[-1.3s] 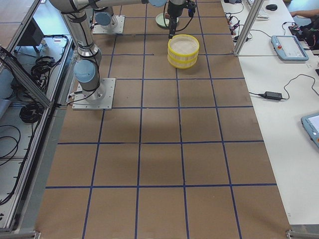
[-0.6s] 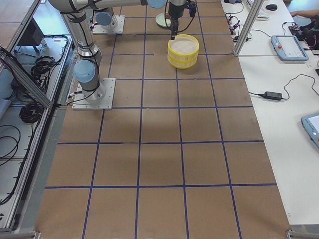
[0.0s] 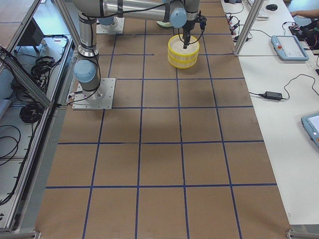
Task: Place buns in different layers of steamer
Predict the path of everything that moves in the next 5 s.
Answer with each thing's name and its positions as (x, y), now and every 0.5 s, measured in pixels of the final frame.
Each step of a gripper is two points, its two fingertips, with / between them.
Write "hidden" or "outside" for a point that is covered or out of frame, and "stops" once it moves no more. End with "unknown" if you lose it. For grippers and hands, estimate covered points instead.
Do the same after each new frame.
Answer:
yellow steamer layer: (183, 48) (183, 48) (183, 50) (183, 53) (183, 60) (183, 74) (184, 76) (186, 71) (187, 66) (187, 52) (186, 47)
robot's left gripper: outside/(168, 4) (171, 11)/(171, 17) (167, 18)/(167, 23) (168, 21)/(168, 21) (174, 13)/(174, 13) (177, 21)/(177, 21) (182, 38)/(182, 38) (182, 41)/(183, 43) (182, 30)/(184, 35) (176, 7)/(176, 14) (169, 7)/(169, 13)
robot's right gripper: (184, 39)/(185, 48) (185, 50)/(185, 58) (184, 56)/(184, 59) (183, 56)/(183, 56) (187, 70)/(188, 71) (189, 87)/(189, 88) (189, 88)/(189, 89) (189, 88)/(190, 89) (191, 76)/(191, 78) (188, 57)/(188, 58) (184, 54)/(184, 55)

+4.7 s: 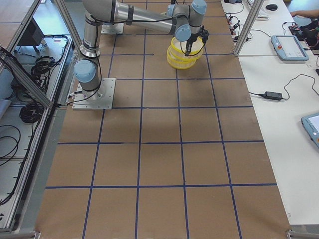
robot's left gripper: (173, 5)/(173, 12) (169, 8)/(169, 14) (169, 10)/(169, 15) (170, 12)/(170, 13) (175, 7)/(175, 7) (178, 4)/(179, 5) (183, 14)/(183, 14) (187, 34)/(187, 34) (184, 37)/(187, 38) (182, 22)/(182, 28) (178, 3)/(177, 9)
robot's right gripper: (186, 54)/(186, 55) (183, 54)/(183, 55) (183, 55)/(183, 56) (182, 55)/(182, 56) (182, 56)/(182, 57) (182, 55)/(181, 58) (187, 47)/(187, 57) (179, 33)/(180, 44) (174, 32)/(175, 42) stops

